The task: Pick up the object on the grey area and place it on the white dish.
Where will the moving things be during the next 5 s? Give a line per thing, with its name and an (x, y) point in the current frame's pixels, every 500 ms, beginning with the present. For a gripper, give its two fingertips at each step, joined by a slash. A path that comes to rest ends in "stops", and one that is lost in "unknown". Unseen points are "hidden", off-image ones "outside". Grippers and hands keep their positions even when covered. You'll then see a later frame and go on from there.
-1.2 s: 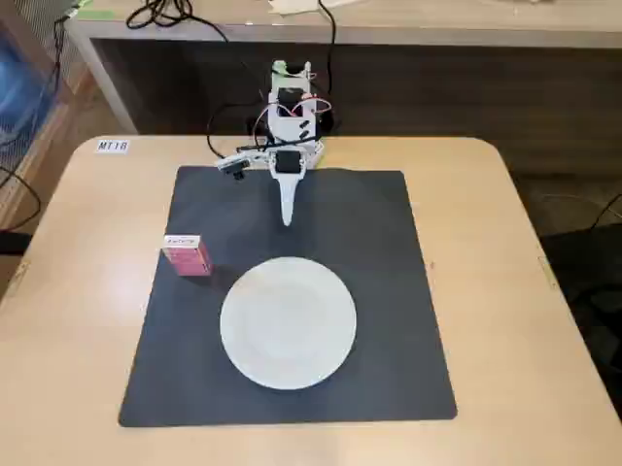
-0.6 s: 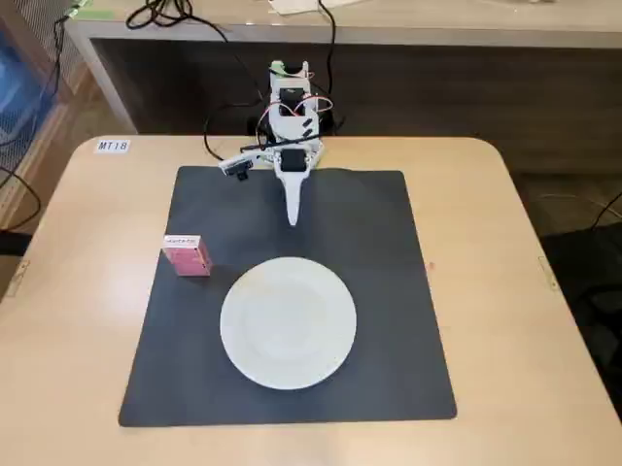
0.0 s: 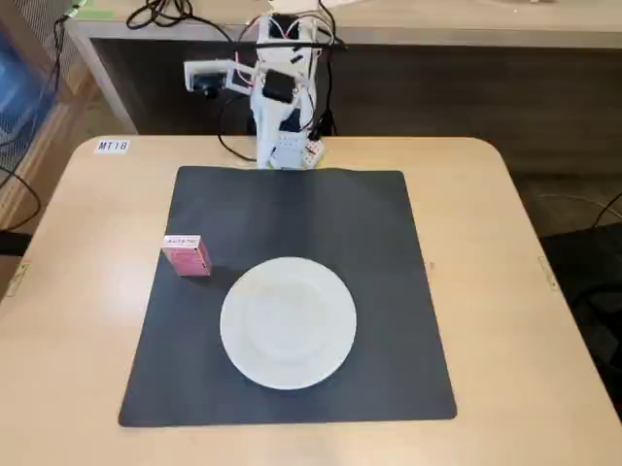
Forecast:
small pink box: (187, 255) (187, 255) (187, 255) (187, 255) (187, 255) (195, 258) (203, 261) (212, 263) (257, 283) (302, 304) (311, 308)
white robot gripper: (261, 168)/(262, 165) (231, 183)/(232, 180) (200, 199)/(202, 195) (182, 241)/(198, 207) (171, 266)/(194, 218) (186, 267)/(202, 230) (200, 268)/(210, 241) (215, 269)/(218, 252) (261, 289)/(260, 272) (308, 309)/(303, 292) (319, 321)/(310, 296)

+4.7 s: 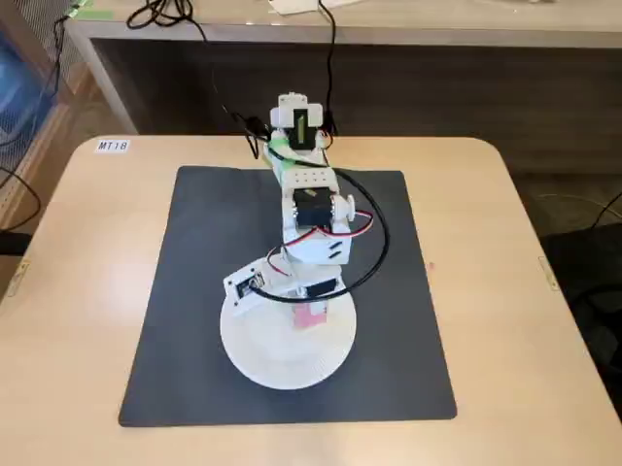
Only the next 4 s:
white robot gripper: (317, 314)/(311, 296) (322, 327)/(310, 296) (330, 340)/(310, 294) (336, 333)/(308, 282) (293, 230)/(288, 208) (279, 217)/(280, 211) (279, 224)/(279, 220) (284, 224)/(284, 220) (286, 223)/(286, 219)

